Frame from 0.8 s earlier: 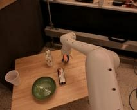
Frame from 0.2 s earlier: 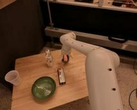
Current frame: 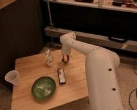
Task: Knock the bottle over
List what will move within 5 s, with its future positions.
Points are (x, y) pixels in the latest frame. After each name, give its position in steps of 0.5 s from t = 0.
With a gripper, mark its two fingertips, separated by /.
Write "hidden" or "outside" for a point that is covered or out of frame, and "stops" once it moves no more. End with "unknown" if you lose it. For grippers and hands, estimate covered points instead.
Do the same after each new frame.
robot's right gripper: (70, 58)/(58, 58) (70, 58)/(58, 58) (70, 58)/(58, 58) (70, 58)/(58, 58) (68, 53)/(62, 52) (65, 46)/(64, 46) (65, 45)/(65, 45) (60, 48)/(59, 48) (54, 49)/(53, 49) (51, 48)/(50, 47) (48, 49)/(47, 49)

